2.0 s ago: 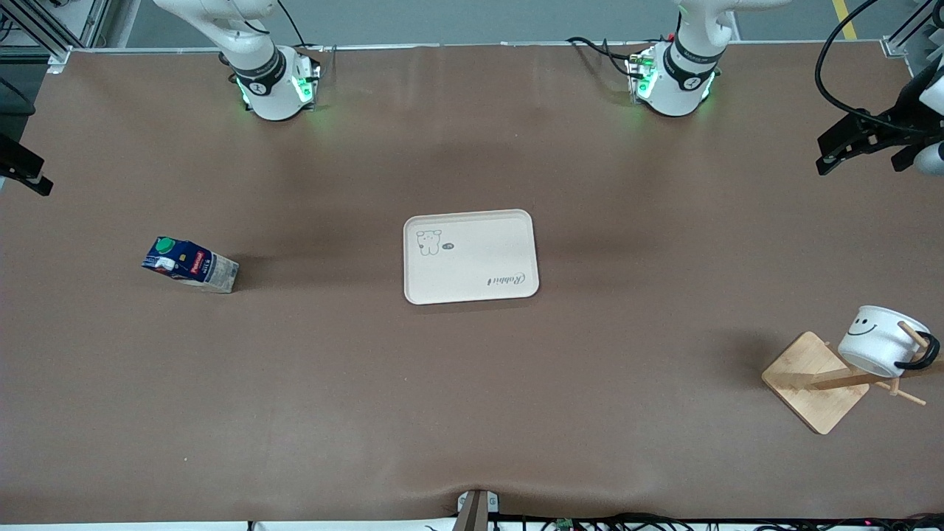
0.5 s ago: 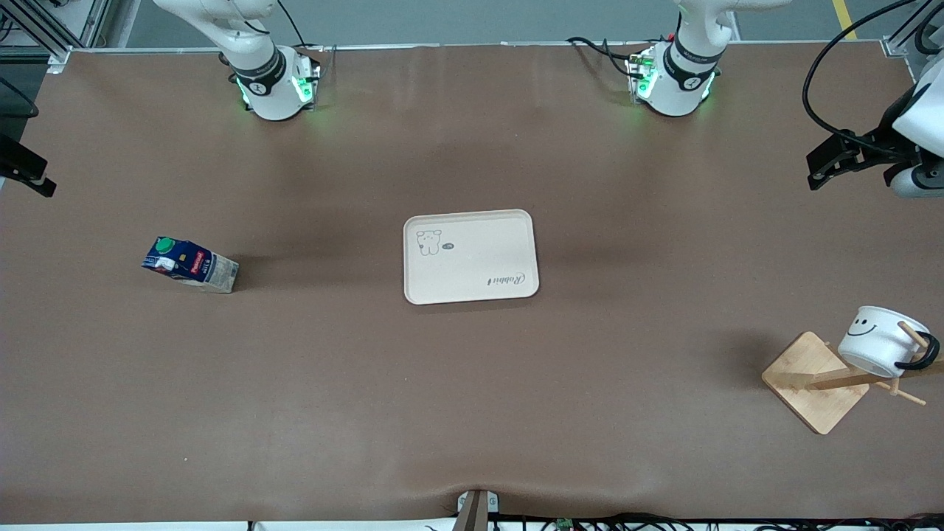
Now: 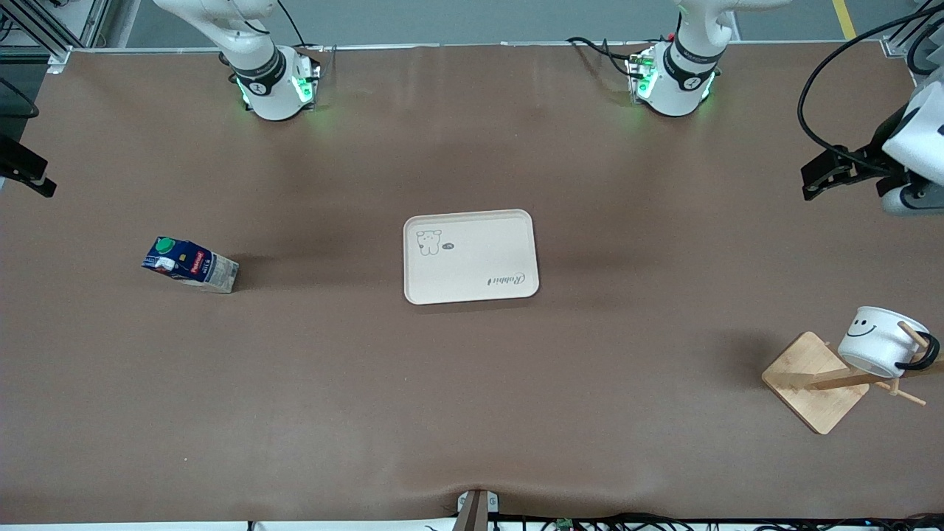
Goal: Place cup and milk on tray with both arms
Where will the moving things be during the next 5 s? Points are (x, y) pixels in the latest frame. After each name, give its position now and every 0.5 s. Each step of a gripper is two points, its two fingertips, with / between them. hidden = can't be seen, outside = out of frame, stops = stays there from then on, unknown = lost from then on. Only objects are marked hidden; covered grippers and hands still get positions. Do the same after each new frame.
robot's left gripper: (808, 195)/(875, 192) (799, 209)/(865, 206) (799, 212)/(865, 209) (795, 216)/(860, 214) (799, 241)/(862, 233) (795, 268)/(850, 252) (830, 302)/(874, 280) (869, 306)/(914, 287) (865, 305)/(910, 293) (863, 313)/(909, 304) (858, 327)/(904, 318)

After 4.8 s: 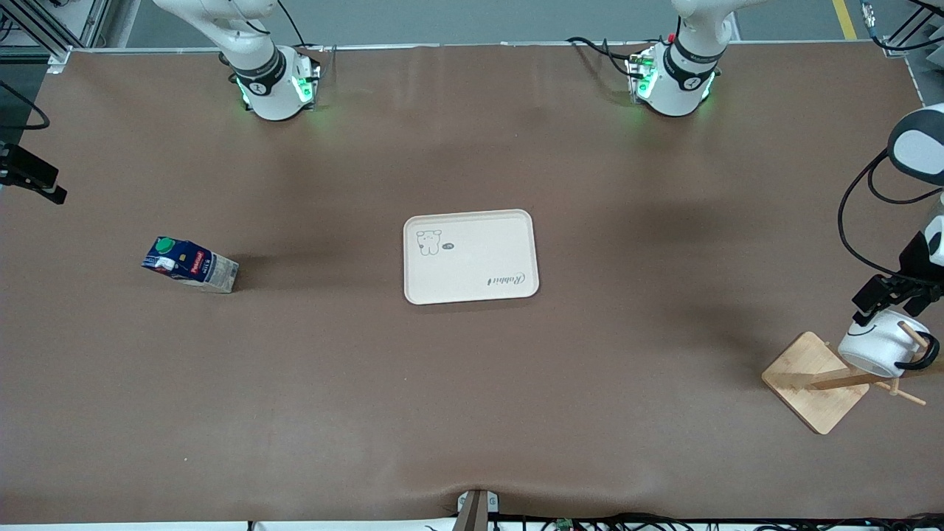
white smiley cup: (885, 342) (886, 347) (880, 347) (861, 341) (823, 326) (766, 309) (677, 286) (588, 264) (537, 251) (510, 245) (504, 246)
robot's left gripper: (861, 323)/(908, 313) (855, 332)/(880, 327) (847, 338)/(851, 337) (836, 333)/(841, 333) (804, 313)/(808, 313) (744, 297)/(748, 297) (661, 272)/(665, 272) (556, 250)/(560, 250) (496, 239)/(500, 239) (490, 228)/(493, 228) (487, 236)/(490, 236)
robot's right gripper: outside/(61, 198) outside/(62, 200) (2, 201)/(63, 202) (11, 205)/(73, 200) (26, 209)/(87, 203) (31, 213)/(90, 207) (37, 218)/(96, 212) (81, 256)/(133, 251) (108, 265)/(157, 261) (125, 266)/(172, 262) (128, 251)/(175, 247)

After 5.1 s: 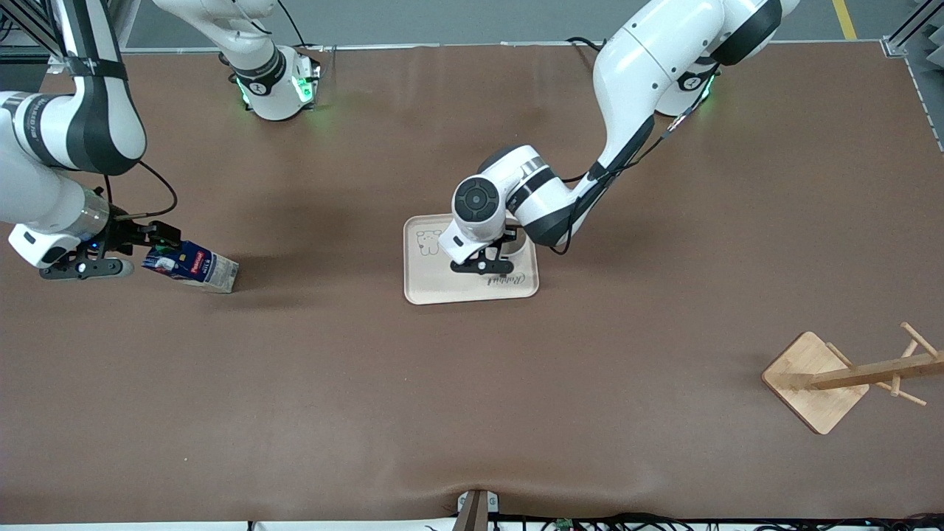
blue milk carton: (192, 264) (192, 264) (190, 264) (206, 260) (237, 255) (312, 248) (387, 241) (426, 238) stops
robot's left gripper: (483, 238)/(489, 238) (469, 251)/(502, 251) (548, 284)/(599, 278) (699, 275)/(757, 262) (759, 232)/(823, 218) (816, 162)/(883, 153) (827, 152)/(895, 144) (819, 142)/(888, 135) (816, 142)/(883, 135) (812, 142)/(879, 136) (810, 145)/(877, 140)
robot's right gripper: (131, 250)/(177, 246) (143, 253)/(187, 249) (148, 255)/(185, 253) (160, 248)/(185, 247) (196, 245)/(223, 244) (296, 221)/(323, 222) (381, 215)/(407, 216) (409, 223)/(434, 225) (400, 222)/(442, 227) (401, 223)/(444, 228) (390, 214)/(438, 222)

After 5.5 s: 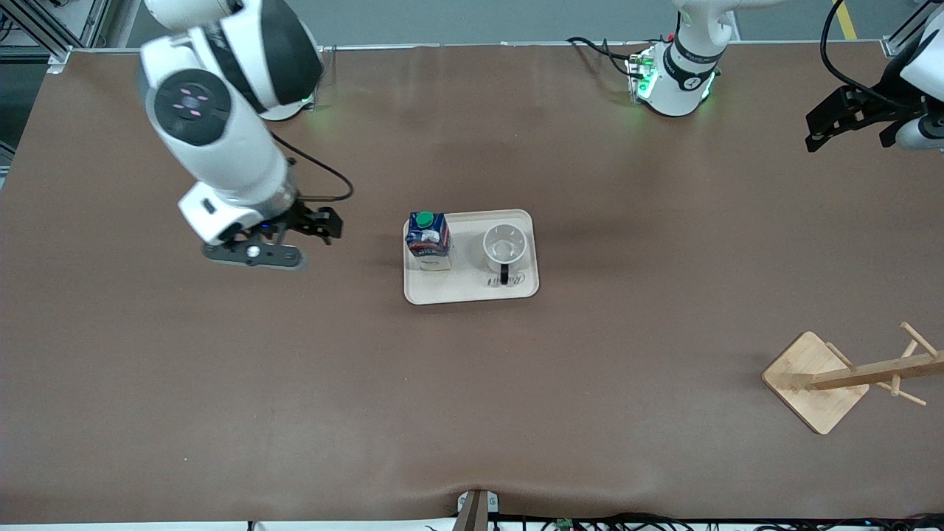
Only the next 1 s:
robot's right gripper: (273, 234)/(327, 239) (199, 229)/(256, 228) (126, 228)/(180, 221)

